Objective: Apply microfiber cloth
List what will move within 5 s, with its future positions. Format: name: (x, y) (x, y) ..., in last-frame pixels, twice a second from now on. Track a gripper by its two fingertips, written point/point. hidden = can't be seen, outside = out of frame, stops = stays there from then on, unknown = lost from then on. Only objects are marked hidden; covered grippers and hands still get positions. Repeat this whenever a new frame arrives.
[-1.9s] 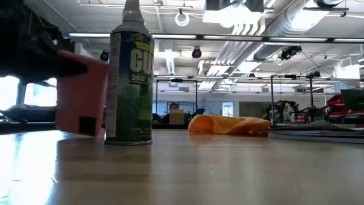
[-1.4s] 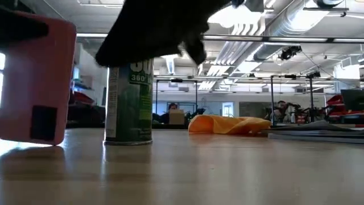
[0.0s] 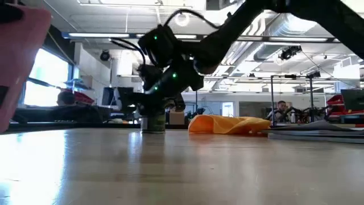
green spray can: (154, 96) (158, 97) (162, 98) (166, 99) stops
pink phone: (6, 64) (45, 71) (83, 78) (107, 84) (125, 89) (137, 109) (151, 100) (161, 85) (161, 71) (162, 58) (163, 49)
orange microfiber cloth: (227, 125) (227, 125) (227, 125) (227, 125) (226, 125) (231, 113) (202, 93) (178, 77) (175, 67) (171, 57) (169, 51)
left gripper: (24, 14)/(19, 15) (64, 31)/(59, 33) (105, 49)/(99, 52) (125, 61)/(119, 65) (136, 69)/(130, 72) (140, 93)/(135, 98) (151, 86)/(147, 91) (159, 70)/(156, 75) (159, 56)/(156, 62) (160, 42)/(157, 48) (160, 34)/(158, 39)
right gripper: (140, 114)/(154, 113) (176, 114)/(188, 111) (212, 113)/(221, 109) (232, 123)/(238, 119) (233, 127)/(238, 126) (235, 105)/(239, 104) (199, 76)/(202, 77) (172, 55)/(175, 58) (173, 47)/(176, 49) (173, 38)/(176, 41) (172, 32)/(175, 34)

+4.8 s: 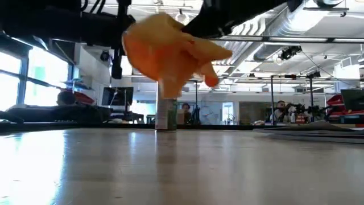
pink phone: (162, 50) (164, 47) (167, 45) (171, 38) (177, 28) (175, 32) (172, 36) (170, 21) (167, 9) (166, 8) hidden
orange microfiber cloth: (169, 51) (168, 50) (166, 49) (174, 43) (193, 34) (192, 38) (191, 42) (191, 38) (191, 30) (185, 16) (179, 11)
left gripper: (160, 34)/(158, 40) (161, 33)/(159, 39) (163, 31)/(161, 37) (163, 25)/(162, 32) (163, 16)/(162, 24) (164, 20)/(162, 27) (165, 24)/(162, 30) (163, 11)/(161, 19) (160, 1)/(159, 9) (159, 1)/(158, 9) outside
right gripper: (173, 33)/(176, 35) (169, 31)/(172, 33) (164, 29)/(168, 31) (170, 22)/(174, 24) (186, 13)/(190, 13) (181, 16)/(184, 17) (175, 18)/(178, 20) (174, 8)/(178, 9) (173, 0)/(177, 0) (171, 0)/(175, 0) outside

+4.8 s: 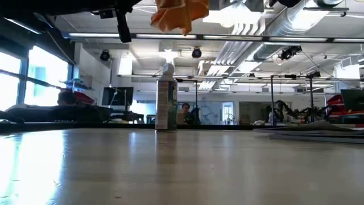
pink phone: hidden hidden hidden (168, 35) (172, 41) (173, 40) (180, 44) (181, 44) (169, 35) (164, 33) (176, 36)
orange microfiber cloth: (180, 7) (178, 17) (176, 28) (175, 39) (181, 49) (176, 48) (180, 46) (183, 47) (186, 51) (187, 37) (186, 39)
left gripper: outside outside outside (156, 29)/(155, 34) (162, 32)/(160, 40) (166, 31)/(163, 39) (173, 35)/(171, 42) (173, 35)/(171, 42) (157, 26)/(156, 32) (153, 25)/(150, 31) (165, 27)/(163, 34)
right gripper: outside outside outside (168, 11)/(172, 14) (160, 23)/(164, 24) (162, 22)/(165, 23) (164, 23)/(167, 25) (167, 24)/(171, 26) (177, 23)/(181, 25) (183, 12)/(186, 14) (173, 19)/(177, 21)

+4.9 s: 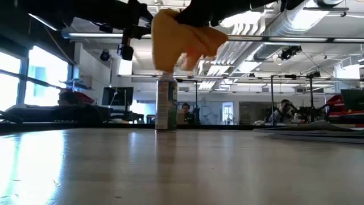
pink phone: (173, 35) (187, 38) (187, 38) (193, 43) (198, 49) (200, 44) (197, 21) (162, 22) (143, 16) (144, 20) (139, 22)
orange microfiber cloth: (184, 39) (191, 38) (188, 38) (186, 48) (188, 57) (205, 54) (230, 60) (215, 48) (155, 25) (165, 4) (184, 37)
left gripper: (162, 27)/(160, 33) (177, 30)/(175, 38) (177, 30)/(175, 38) (185, 35)/(183, 42) (191, 40)/(189, 47) (194, 37)/(193, 45) (187, 21)/(189, 27) (155, 14)/(153, 21) (141, 4)/(138, 10) (143, 0)/(140, 4) (132, 0)/(130, 1)
right gripper: (173, 19)/(176, 20) (176, 22)/(179, 24) (174, 20)/(177, 22) (173, 27)/(176, 29) (174, 36)/(177, 37) (182, 35)/(186, 36) (215, 40)/(220, 40) (221, 24)/(223, 26) (171, 4)/(174, 4) outside (195, 15)/(198, 19)

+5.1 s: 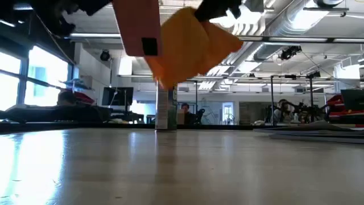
pink phone: (137, 22) (155, 56) (155, 59) (156, 52) (161, 50) (159, 43) (166, 38) (167, 33) (166, 21) (165, 20) (162, 17)
orange microfiber cloth: (188, 47) (191, 69) (193, 76) (196, 66) (201, 59) (204, 51) (189, 36) (179, 46) (168, 58) (172, 56) (174, 28)
left gripper: (129, 0)/(127, 0) (159, 49)/(153, 56) (163, 55)/(156, 65) (166, 48)/(159, 58) (173, 45)/(164, 55) (172, 37)/(166, 47) (173, 26)/(171, 38) (174, 18)/(171, 30) (172, 7)/(171, 20) (171, 4)/(170, 16) (170, 0)/(171, 8)
right gripper: (195, 15)/(198, 19) (166, 39)/(170, 42) (160, 39)/(165, 42) (160, 29)/(164, 33) (161, 27)/(165, 30) (160, 18)/(165, 20) (160, 14)/(164, 17) (168, 29)/(172, 31) (177, 32)/(181, 35) (177, 27)/(180, 29) (170, 11)/(174, 13)

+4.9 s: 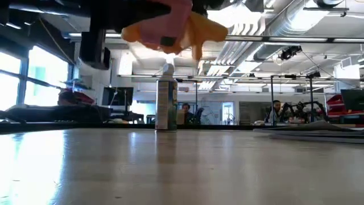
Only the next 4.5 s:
pink phone: (163, 18) (159, 14) (158, 8) (158, 3) (159, 4) (163, 9) (161, 7) (159, 6) (159, 6) (162, 55)
orange microfiber cloth: (175, 30) (173, 24) (168, 37) (164, 50) (170, 44) (201, 26) (225, 22) (274, 21) (230, 35) (254, 56)
left gripper: (170, 0)/(171, 10) (168, 0)/(169, 0) outside outside outside (164, 0)/(164, 0) outside outside outside (168, 42)/(171, 52)
right gripper: (171, 13)/(174, 15) (169, 6)/(172, 8) (171, 11)/(175, 14) (174, 17)/(177, 19) (175, 7)/(179, 10) (193, 1)/(196, 1) outside outside outside (262, 1)/(267, 3)

